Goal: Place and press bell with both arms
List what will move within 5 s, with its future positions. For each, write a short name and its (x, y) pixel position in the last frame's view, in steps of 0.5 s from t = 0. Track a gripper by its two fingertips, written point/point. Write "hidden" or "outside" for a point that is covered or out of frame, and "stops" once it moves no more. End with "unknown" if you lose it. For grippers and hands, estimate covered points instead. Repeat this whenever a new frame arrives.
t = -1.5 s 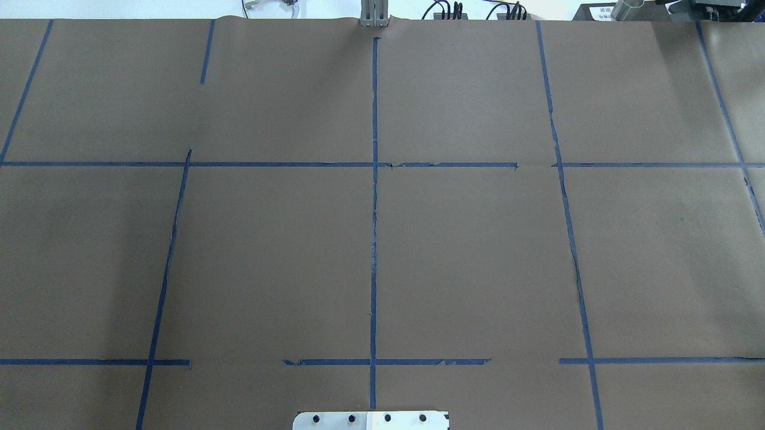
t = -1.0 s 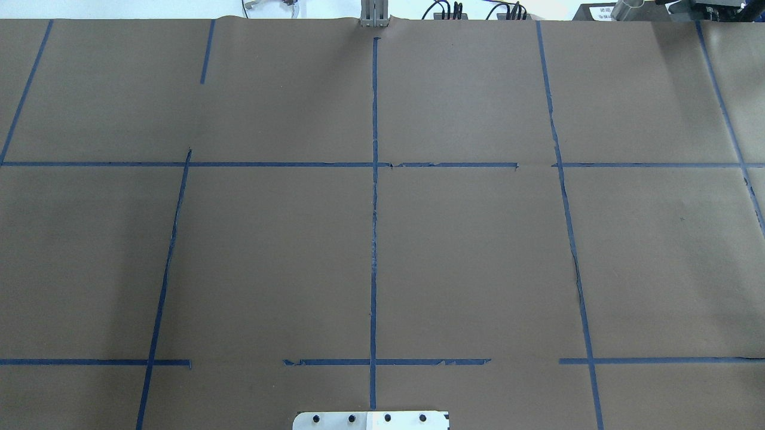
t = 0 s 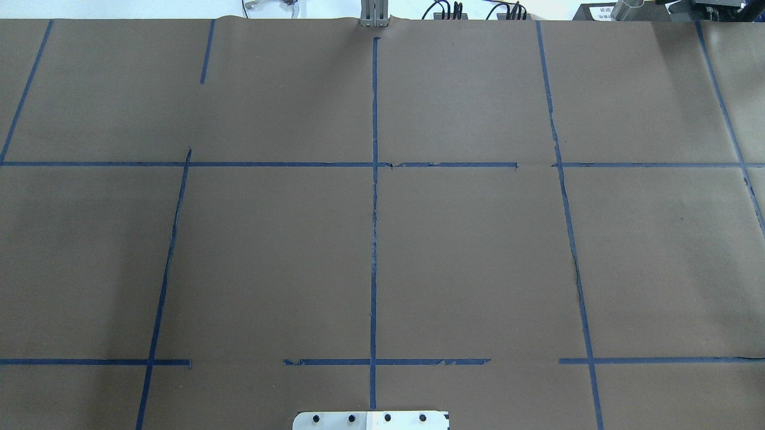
light blue bell: hidden hidden hidden hidden hidden hidden hidden hidden hidden (81, 170) (188, 130)
robot's left gripper: outside outside outside outside outside outside outside outside outside/(10, 246) (61, 168)/(93, 173) (176, 136)/(208, 136)

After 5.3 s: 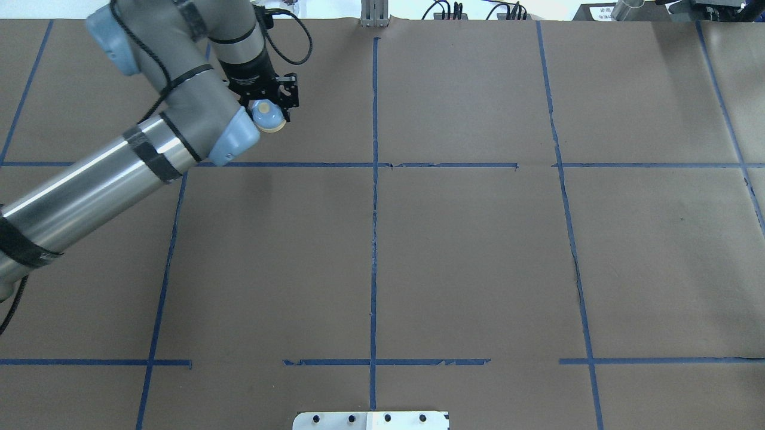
light blue bell: (268, 116) (354, 134) (373, 162) (373, 166) (373, 173) stops
robot's left gripper: (254, 125)/(286, 122) (338, 143)/(368, 138) (360, 169)/(389, 165) (361, 172)/(389, 169) (361, 179)/(390, 176) (355, 177)/(395, 172) (325, 150)/(370, 145) (214, 122)/(261, 125) (49, 111)/(98, 119) outside outside

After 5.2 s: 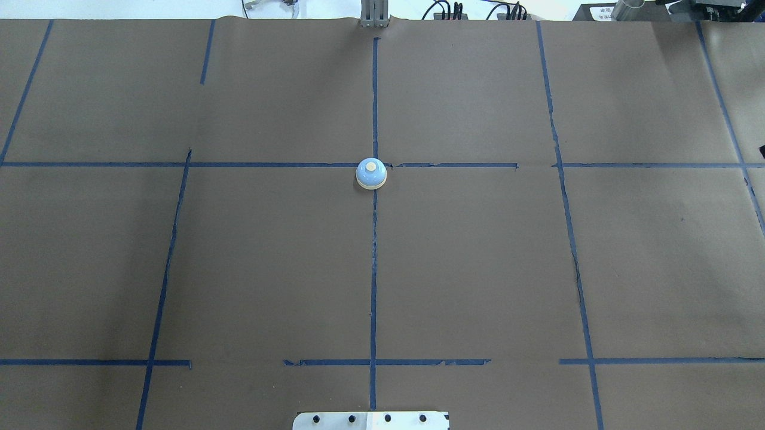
robot's right gripper: (759, 153)/outside (587, 140)/(632, 132) (438, 157)/(486, 153) (353, 146)/(389, 146) (363, 153)/(365, 153) (370, 166)/(370, 166) (372, 170)/(372, 170) (369, 165)/(369, 165) (366, 142)/(370, 142) (426, 119)/(462, 118) (578, 128)/(618, 118)

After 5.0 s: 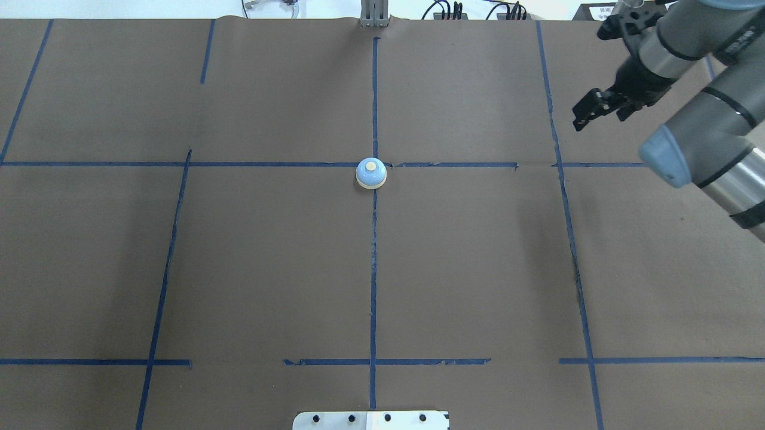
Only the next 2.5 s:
robot's right gripper: (578, 128)/(618, 118) (762, 163)/outside outside outside outside outside

